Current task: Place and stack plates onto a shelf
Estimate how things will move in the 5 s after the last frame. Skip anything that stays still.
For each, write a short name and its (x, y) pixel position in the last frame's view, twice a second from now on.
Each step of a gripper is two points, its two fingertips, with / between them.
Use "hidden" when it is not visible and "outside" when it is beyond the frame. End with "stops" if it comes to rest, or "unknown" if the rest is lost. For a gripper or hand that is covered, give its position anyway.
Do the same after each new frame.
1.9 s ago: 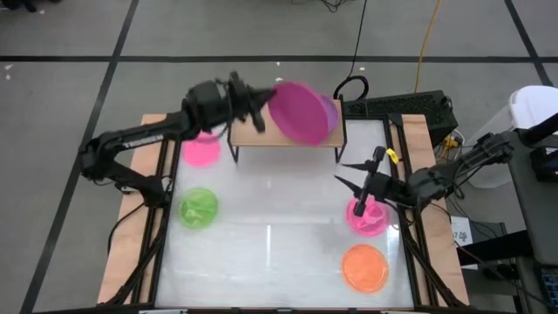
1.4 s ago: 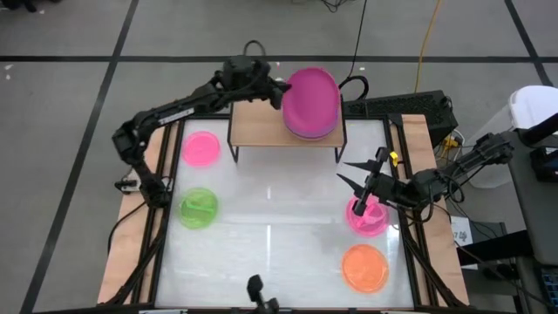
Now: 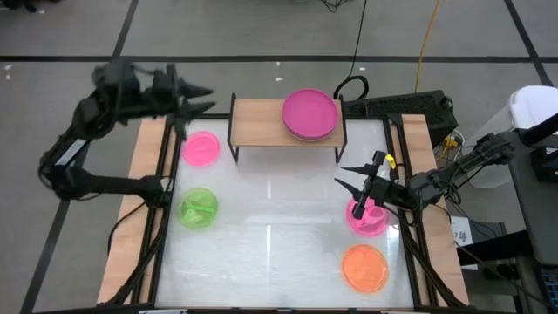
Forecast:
small pink plate: (367, 215) (367, 215) (367, 215) (367, 215) (367, 215) (367, 215) (366, 211) (364, 204) (351, 205) (322, 214) (300, 202)
robot's left gripper: (215, 90)/(217, 101) (227, 134)/(227, 143) (226, 137)/(226, 146) (228, 140)/(229, 149) stops
robot's right gripper: (335, 177)/(339, 168) (335, 175)/(339, 165) (333, 178)/(336, 168) (336, 212)/(337, 204) (344, 224)/(347, 217) (348, 219)/(352, 213) (347, 219)/(351, 213) (351, 220)/(354, 216) (352, 221)/(352, 221) (326, 229)/(326, 229) (313, 210)/(313, 210)

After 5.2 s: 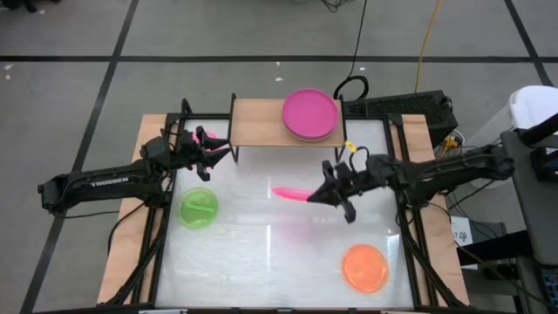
small pink plate: (294, 194) (279, 166) (270, 149) (261, 132) (256, 121) stops
robot's left gripper: (230, 141)/(230, 149) (230, 141)/(230, 149) (230, 141)/(230, 149) (228, 138)/(230, 146) (228, 137)/(230, 145) (228, 137)/(230, 145) (228, 137)/(230, 145) (229, 139)/(232, 146) (219, 138)/(224, 144) (219, 150)/(224, 156) (213, 157)/(219, 163)
robot's right gripper: (307, 198)/(307, 198) (292, 168)/(292, 168) (272, 160)/(272, 160) (257, 135)/(257, 135) (255, 134)/(255, 134) (256, 132)/(256, 130) (257, 131)/(258, 124) (280, 159)/(280, 152) (317, 155)/(319, 147) (325, 141)/(329, 134) (322, 136)/(326, 129)

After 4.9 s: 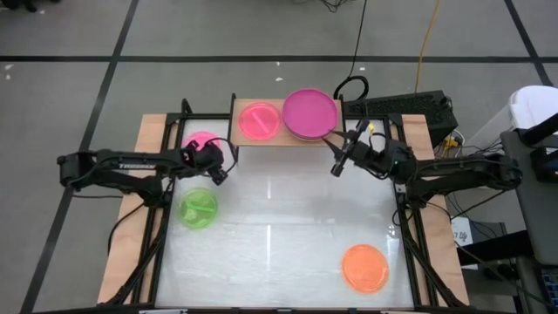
small pink plate: (201, 148) (201, 148) (203, 147) (206, 145) (225, 136) (244, 127) (260, 120) stops
robot's left gripper: (214, 157)/(220, 163) (209, 159)/(215, 165) (208, 159)/(212, 162) (217, 156)/(217, 156) (221, 127)/(221, 127) (257, 130)/(257, 130) (257, 125)/(259, 130) (250, 126)/(254, 133) (231, 142)/(236, 148) (229, 155)/(234, 161) (233, 162)/(237, 169)
robot's right gripper: (322, 137)/(325, 130) (322, 135)/(326, 129) (322, 136)/(326, 130) (328, 133)/(332, 126) (335, 131)/(339, 124) (336, 131)/(340, 124) (335, 131)/(340, 124) (331, 134)/(335, 127) (315, 157)/(315, 149) (326, 198)/(324, 192) (350, 233)/(349, 228)

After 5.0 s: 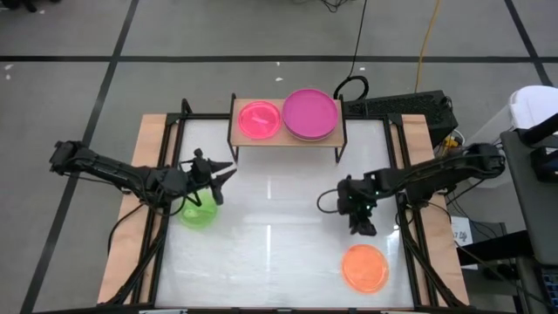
small orange plate: (364, 268) (364, 268) (364, 268) (342, 253) (303, 229) (270, 136) (257, 113) (259, 117) stops
robot's left gripper: (233, 162)/(237, 169) (234, 164)/(237, 171) (235, 173)/(238, 179) (235, 175)/(237, 181) (238, 169)/(241, 175) (239, 168)/(242, 174) (239, 167)/(242, 173) (239, 168)/(242, 174) (237, 173)/(240, 178) (222, 194)/(225, 200) (212, 210)/(216, 215)
robot's right gripper: (350, 233)/(349, 228) (353, 246)/(351, 241) (353, 253)/(351, 248) (347, 244)/(347, 244) (303, 209)/(303, 209) (281, 121)/(281, 121) (269, 92)/(269, 92) (270, 95)/(272, 91) (279, 130)/(279, 119) (318, 181)/(315, 169) (321, 178)/(319, 167)

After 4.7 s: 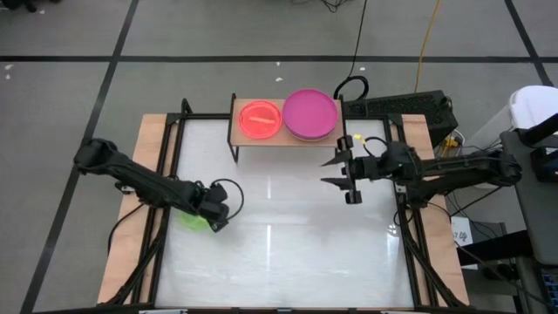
small green plate: (198, 208) (197, 208) (198, 201) (205, 175) (221, 146) (254, 117) (260, 117) (259, 120) stops
robot's left gripper: (216, 204)/(219, 210) (213, 210)/(217, 214) (211, 210)/(213, 213) (216, 200)/(216, 200) (219, 163)/(219, 163) (254, 134)/(254, 134) (256, 132)/(256, 134) (252, 122)/(253, 131) (224, 114)/(228, 124) (206, 136)/(208, 145) (201, 145)/(203, 154)
robot's right gripper: (321, 178)/(319, 167) (320, 178)/(319, 166) (318, 174)/(318, 162) (318, 172)/(317, 161) (318, 172)/(317, 161) (318, 172)/(317, 161) (316, 173)/(316, 162) (316, 173)/(316, 162) (326, 168)/(326, 156) (344, 166)/(344, 154) (341, 171)/(341, 161)

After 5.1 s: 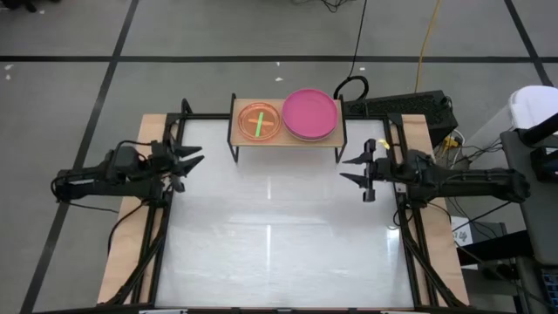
robot's left gripper: (202, 147)/(204, 156) (217, 161)/(218, 168) (215, 163)/(216, 169) (218, 172)/(218, 177) (219, 176)/(219, 176) stops
robot's right gripper: (341, 172)/(341, 162) (342, 174)/(343, 165) (346, 174)/(347, 165) (347, 176)/(348, 167) (346, 172)/(348, 168) stops

